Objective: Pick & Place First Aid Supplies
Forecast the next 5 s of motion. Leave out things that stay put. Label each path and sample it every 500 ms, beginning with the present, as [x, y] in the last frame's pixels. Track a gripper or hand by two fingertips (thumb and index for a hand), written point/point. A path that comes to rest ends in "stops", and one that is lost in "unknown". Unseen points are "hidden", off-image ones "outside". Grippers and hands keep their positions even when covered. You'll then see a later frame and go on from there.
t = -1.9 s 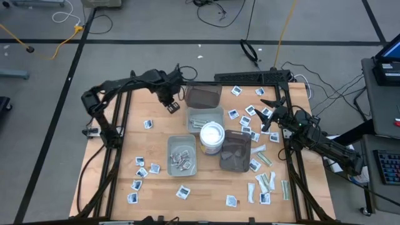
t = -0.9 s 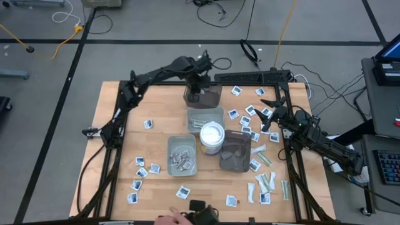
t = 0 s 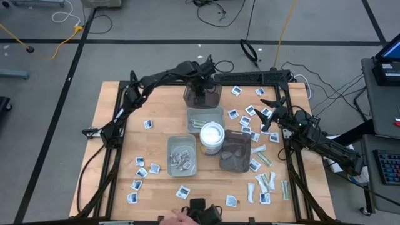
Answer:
blue and white wipe packet: [148, 124] [148, 124] [148, 124] [148, 124] [148, 124] [148, 124] hidden hidden [164, 114] hidden hidden
human hand: [162, 223]/[173, 211] [158, 224]/[157, 212] outside outside outside outside outside outside outside outside [155, 222]/[169, 207]
robot's left gripper: [201, 90]/[202, 97] [190, 83]/[197, 89] [176, 90]/[183, 95] [154, 104]/[161, 109] [142, 115]/[150, 119] [148, 122]/[156, 126] [149, 124]/[152, 126] [152, 120]/[152, 120] [158, 114]/[158, 114] [180, 96]/[180, 96] [195, 90]/[195, 90]

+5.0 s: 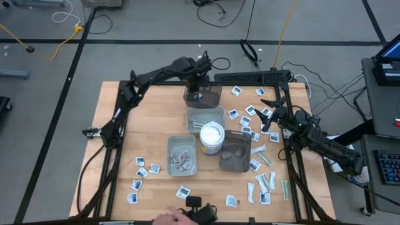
human hand: [155, 222]/[169, 207] [160, 220]/[173, 206] [161, 223]/[164, 210] [157, 224]/[155, 219] outside outside outside outside outside outside outside
robot's left gripper: [195, 90]/[195, 90] [200, 91]/[200, 93] [190, 83]/[194, 91] [177, 93]/[185, 97] [163, 114]/[171, 120] [144, 141]/[153, 147] [153, 153]/[158, 162] [154, 161]/[154, 171] [154, 163]/[152, 174] [154, 165]/[154, 169] [154, 169]/[154, 169]

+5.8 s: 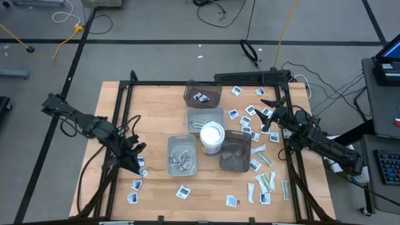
blue and white wipe packet: [141, 171] [158, 166] [163, 146] hidden hidden [200, 96] [200, 100] stops
robot's left gripper: [141, 174]/[141, 174] [159, 169]/[159, 169] [159, 145]/[159, 145] [170, 108]/[170, 108] [190, 89]/[190, 89] [196, 90]/[196, 92] [193, 80]/[198, 87] [184, 95]/[193, 98] [173, 114]/[183, 117] [152, 134]/[163, 138] [138, 153]/[148, 157]

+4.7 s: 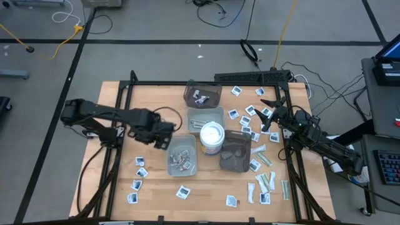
blue and white wipe packet: [140, 161] [140, 161] [140, 161] [141, 161] [142, 161] [143, 161] [150, 140] [159, 120] [171, 106] [187, 99] [195, 97]
robot's left gripper: [146, 142]/[156, 146] [134, 157]/[145, 161] [137, 161]/[146, 164] [140, 161]/[145, 163] [144, 163]/[144, 163] [144, 159]/[144, 159] [156, 144]/[156, 144] [156, 121]/[156, 121] [173, 99]/[173, 99] [194, 91]/[194, 91] [196, 93]/[197, 94]

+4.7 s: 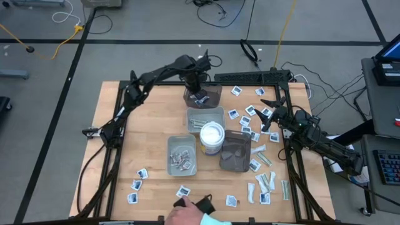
human hand: [166, 222]/[184, 196] [163, 222]/[179, 198] [157, 221]/[169, 201] outside outside outside outside outside outside outside outside
robot's left gripper: [194, 94]/[194, 94] [195, 91]/[198, 95] [186, 89]/[193, 95] [181, 103]/[189, 107] [162, 122]/[170, 126] [143, 144]/[150, 147] [137, 162]/[145, 165] [136, 168]/[144, 170] [143, 172]/[149, 174] [144, 173]/[149, 174] [145, 172]/[146, 173]

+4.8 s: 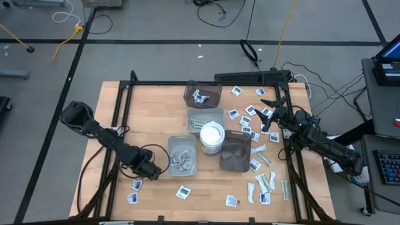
blue and white wipe packet: hidden [141, 171] [141, 167] hidden [160, 120] [182, 99] [195, 95] [198, 96] [201, 94] stops
human hand: outside outside outside outside outside [152, 223]/[170, 202] [162, 220]/[181, 193] [163, 218]/[182, 191] [159, 219]/[180, 194] outside outside
robot's left gripper: [146, 175]/[146, 175] [144, 170]/[144, 170] [141, 165]/[141, 165] [154, 140]/[154, 140] [157, 124]/[157, 124] [182, 96]/[182, 96] [197, 93]/[197, 93] [195, 92]/[199, 94] [194, 87]/[200, 91] [184, 92]/[191, 96] [178, 110]/[185, 114]

